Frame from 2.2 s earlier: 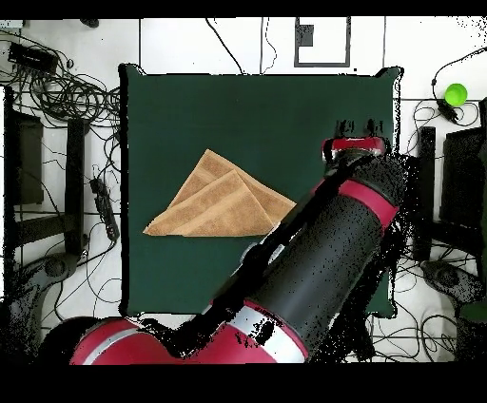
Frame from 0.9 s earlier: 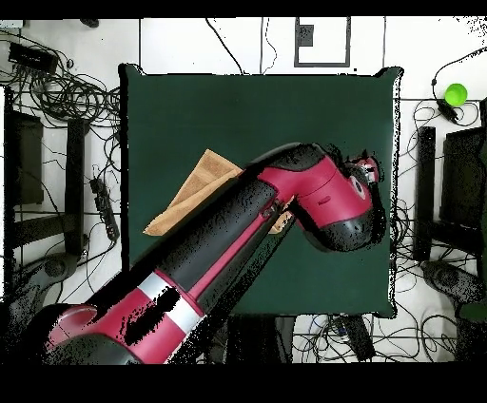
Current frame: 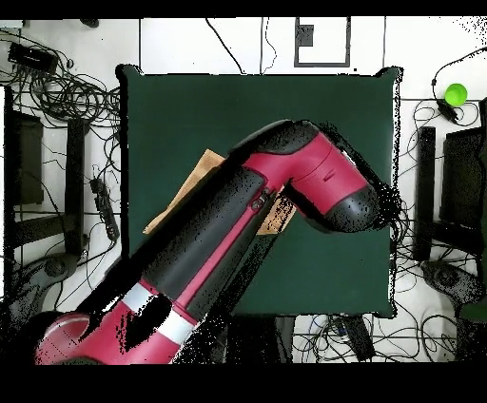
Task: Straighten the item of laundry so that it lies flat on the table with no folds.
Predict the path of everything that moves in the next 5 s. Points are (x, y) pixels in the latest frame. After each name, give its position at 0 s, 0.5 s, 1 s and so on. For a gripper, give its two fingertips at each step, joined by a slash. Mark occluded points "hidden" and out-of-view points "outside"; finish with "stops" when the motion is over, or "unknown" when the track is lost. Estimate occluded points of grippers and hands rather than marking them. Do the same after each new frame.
gripper: (310, 154)/(327, 146) (300, 141)/(317, 132) (282, 144)/(296, 133) (270, 153)/(283, 143) (266, 157)/(278, 147) (263, 155)/(276, 144) (254, 152)/(266, 142) (236, 152)/(248, 141) (227, 158)/(238, 147) (231, 170)/(241, 160) (232, 178)/(242, 168)

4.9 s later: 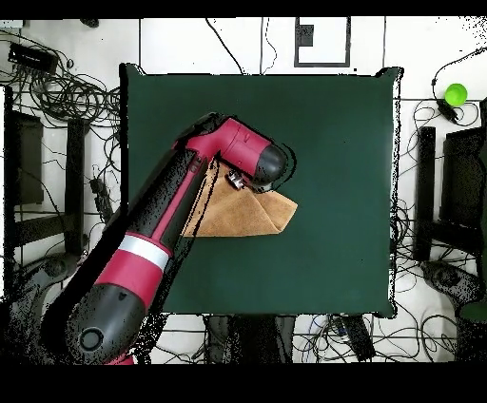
gripper: (232, 179)/(242, 169) (228, 177)/(239, 167) (226, 177)/(237, 168) (229, 182)/(239, 172) (230, 183)/(241, 173) (230, 182)/(241, 173) (231, 182)/(240, 174) (237, 178)/(237, 178) (237, 179)/(237, 179) (242, 188)/(242, 188) (246, 214)/(246, 214)

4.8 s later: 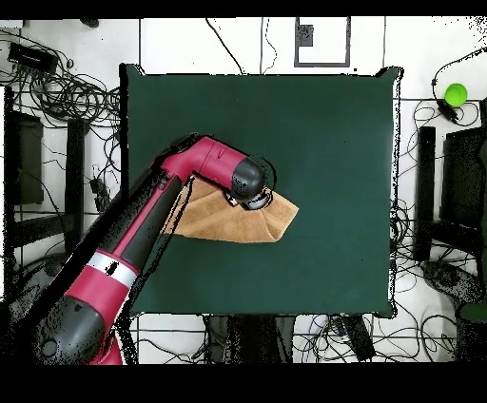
tan towel: (224, 203) (225, 207) (226, 210) (226, 214) (226, 217) (225, 219) (223, 222) (223, 224) (223, 227) (224, 235) (224, 238)
gripper: (243, 191)/(243, 191) (246, 217)/(246, 217) (247, 235)/(247, 235) (252, 247)/(252, 247) (253, 261)/(253, 261) (245, 276)/(245, 276) (239, 282)/(239, 282) (238, 283)/(238, 283) (236, 289)/(236, 289) (233, 300)/(233, 300) (230, 310)/(243, 304)

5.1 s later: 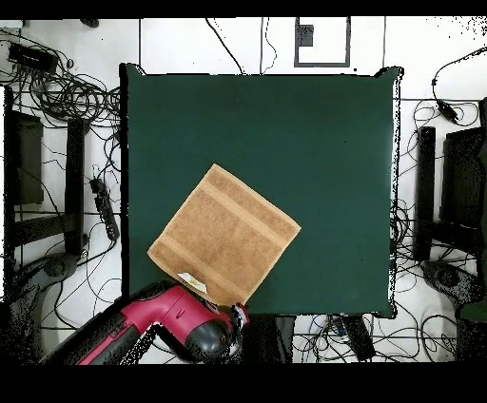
gripper: (233, 312)/(245, 307) (236, 317)/(249, 311) (238, 309)/(253, 303) (248, 295)/(264, 291) (262, 267)/(279, 265) (266, 241)/(283, 238) (261, 222)/(279, 219) (267, 205)/(284, 202) (263, 188)/(281, 185) (253, 170)/(261, 168) (250, 159)/(250, 159)

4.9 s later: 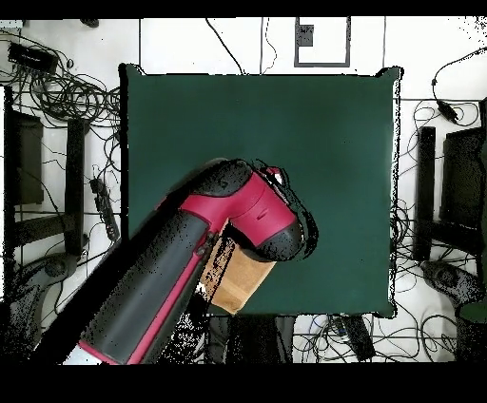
gripper: (252, 162)/(252, 162) (250, 155)/(250, 155) (252, 159)/(252, 159) (251, 169)/(251, 169) (247, 174)/(247, 174) (241, 176)/(241, 176) (241, 177)/(241, 177) (243, 181)/(243, 181) (244, 187)/(244, 187) (243, 196)/(243, 196) (245, 198)/(245, 198)

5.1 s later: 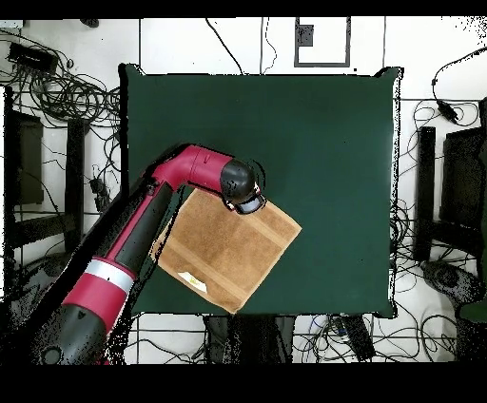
tan towel: (224, 238) (225, 237) (225, 235) (228, 226) (234, 205) (237, 196) stops
gripper: (245, 197)/(245, 197) (247, 194)/(247, 194) (247, 192)/(247, 192) (249, 175)/(249, 175) (254, 156)/(254, 156) (254, 150)/(254, 150) (244, 158)/(244, 158) (235, 170)/(235, 170) (251, 178)/(251, 178) (263, 190)/(263, 190) (260, 204)/(260, 204)

